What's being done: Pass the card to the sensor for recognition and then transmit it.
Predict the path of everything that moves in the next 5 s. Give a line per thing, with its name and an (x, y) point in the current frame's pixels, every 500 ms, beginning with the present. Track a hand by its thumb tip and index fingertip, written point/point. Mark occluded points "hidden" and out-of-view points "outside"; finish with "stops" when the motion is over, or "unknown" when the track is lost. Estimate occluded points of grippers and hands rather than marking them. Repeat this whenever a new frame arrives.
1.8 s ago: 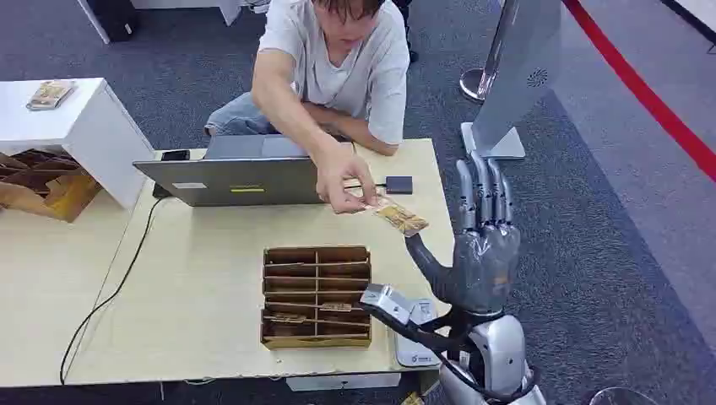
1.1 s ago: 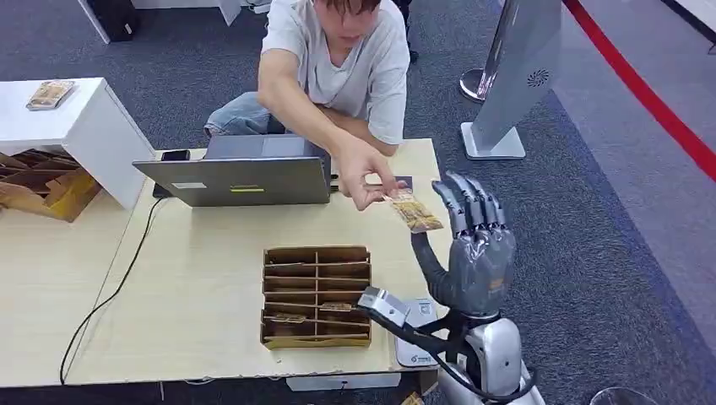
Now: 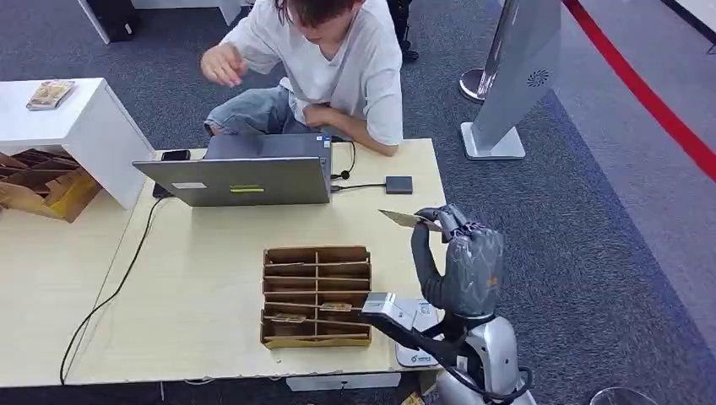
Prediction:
yellow printed card: (411, 220) (402, 251) (396, 279) (399, 291) (400, 301) (402, 312) (403, 314) (409, 321) (415, 325) (420, 327) (421, 327)
grey robot hand: (422, 225)/(417, 214) (419, 253)/(417, 240) (416, 279)/(417, 264) (415, 292)/(417, 276) (413, 303)/(418, 288) (411, 314)/(420, 300) (412, 317)/(422, 302) (418, 323)/(427, 309) (425, 326)/(433, 312) (430, 328)/(438, 314) (431, 328)/(439, 314)
human hand on the left: (242, 68)/(238, 81) (234, 88)/(220, 97) (230, 103)/(209, 107) (242, 99)/(222, 99) (247, 101)/(227, 102) (252, 103)/(232, 104) (258, 122)/(235, 125) (270, 133)/(248, 139) stops
human hand on the right: (309, 109)/(308, 122) (313, 112)/(312, 125) (317, 115)/(315, 128) (317, 114)/(314, 128) (317, 115)/(314, 128) (317, 116)/(314, 129) (318, 113)/(317, 126) (315, 106)/(303, 105) (316, 106)/(304, 107) (319, 109)/(309, 116) (325, 112)/(319, 128)

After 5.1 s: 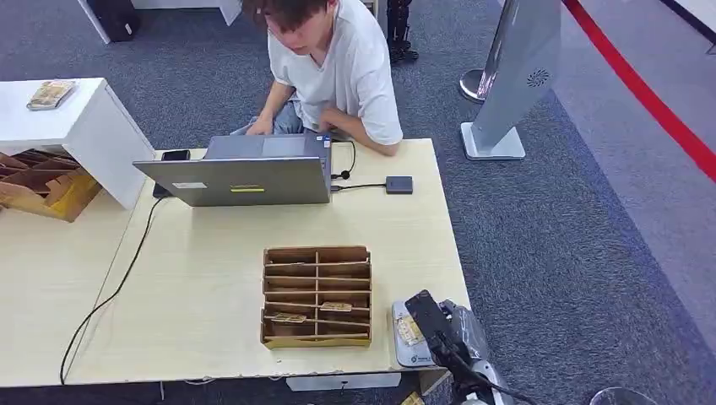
yellow printed card: (421, 327) (420, 326) (425, 315) (434, 297) (440, 285) (428, 278) (416, 268) (408, 255) (397, 240) (383, 226) (370, 211)
grey robot hand: (431, 328)/(439, 313) (430, 327)/(438, 312) (436, 316)/(443, 302) (447, 299)/(453, 285) (454, 288)/(459, 274) (443, 279)/(449, 266) (434, 270)/(439, 255) (430, 258)/(432, 242) (413, 244)/(413, 229) (393, 230)/(392, 216) (373, 216)/(370, 202)
human hand on the left: (268, 133)/(249, 140) (268, 134)/(249, 140) (267, 134)/(248, 140) (267, 134)/(248, 140) (267, 134)/(248, 140) (267, 134)/(247, 139) (248, 122)/(228, 126) (234, 69)/(220, 77) (268, 99)/(259, 107) (313, 151)/(308, 161) (358, 204)/(357, 214)
human hand on the right: (326, 112)/(320, 128) (326, 113)/(320, 128) (322, 108)/(314, 115) (317, 100)/(305, 94) (315, 97)/(302, 84) (326, 110)/(321, 120) (326, 115)/(321, 129) (306, 113)/(291, 122) (304, 114)/(290, 122) (308, 116)/(297, 124) (312, 117)/(304, 126)

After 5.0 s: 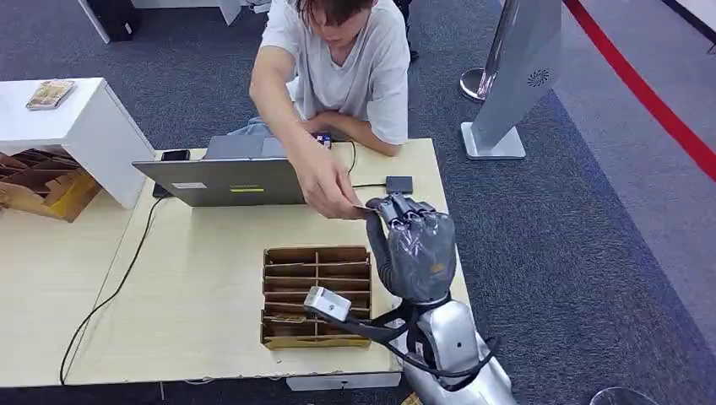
yellow printed card: (370, 211) (300, 137) (269, 103) (270, 107) (273, 117) (272, 120) (284, 128) (289, 126) (293, 123) stops
grey robot hand: (373, 216)/(370, 202) (354, 233)/(363, 179) (345, 240)/(357, 171) (339, 253)/(355, 181) (329, 275)/(353, 201) (318, 303)/(334, 228) (312, 319)/(320, 246) (321, 335)/(319, 265) (324, 340)/(321, 271) (327, 333)/(323, 277) (330, 327)/(326, 284)
human hand on the left: (358, 204)/(357, 214) (288, 129)/(299, 149) (264, 101)/(266, 112) (270, 107)/(264, 112) (273, 113)/(270, 122) (274, 116)/(269, 124) (283, 121)/(277, 130) (288, 121)/(280, 130) (294, 114)/(289, 124) stops
human hand on the right: (312, 117)/(304, 126) (307, 118)/(294, 129) (306, 118)/(293, 130) (311, 105)/(301, 106) (318, 87)/(310, 75) (315, 93)/(304, 91) (303, 119)/(294, 129) (300, 117)/(288, 129) stops

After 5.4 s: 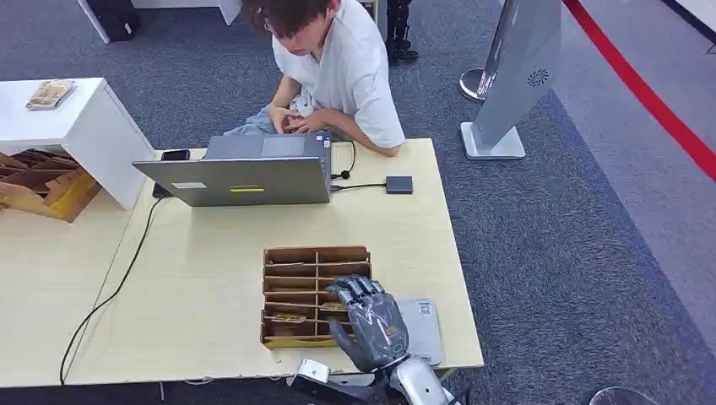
yellow printed card: (336, 308) (336, 308) (336, 308) (336, 308) (336, 308) (335, 308) (335, 308) (335, 305) (335, 298) (341, 289) (350, 269)
grey robot hand: (332, 321)/(328, 289) (336, 323)/(332, 291) (338, 322)/(336, 293) (339, 321)/(337, 298) (340, 320)/(338, 301) (339, 319)/(337, 302) (338, 316)/(336, 302) (338, 311)/(336, 300) (339, 305)/(339, 294) (342, 295)/(342, 284) (351, 276)/(354, 267)
human hand on the left: (298, 114)/(283, 130) (298, 114)/(283, 131) (299, 114)/(283, 131) (299, 114)/(283, 131) (298, 114)/(283, 131) (294, 116)/(279, 130) (291, 122)/(274, 134) (293, 129)/(278, 140) (299, 125)/(287, 130) (304, 124)/(294, 130) (294, 107)/(286, 103)
human hand on the right: (302, 119)/(286, 128) (304, 120)/(292, 130) (305, 121)/(295, 131) (305, 121)/(295, 131) (305, 121)/(295, 131) (307, 120)/(297, 131) (309, 120)/(301, 131) (310, 120)/(302, 131) (311, 120)/(303, 130) (313, 119)/(309, 130) (316, 117)/(311, 129)

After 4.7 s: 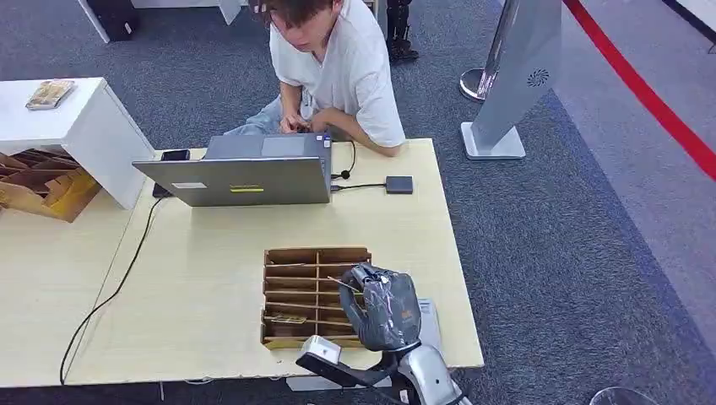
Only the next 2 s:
yellow printed card: (343, 284) (354, 260) (359, 236) (361, 217) (356, 207)
grey robot hand: (343, 290)/(343, 280) (357, 267)/(360, 258) (355, 242)/(357, 232) (353, 223)/(354, 210) (352, 215)/(354, 197)
human hand on the left: (305, 124)/(295, 130) (286, 96)/(280, 85) (314, 142)/(292, 128) (336, 177)/(308, 165) (347, 194)/(331, 196)

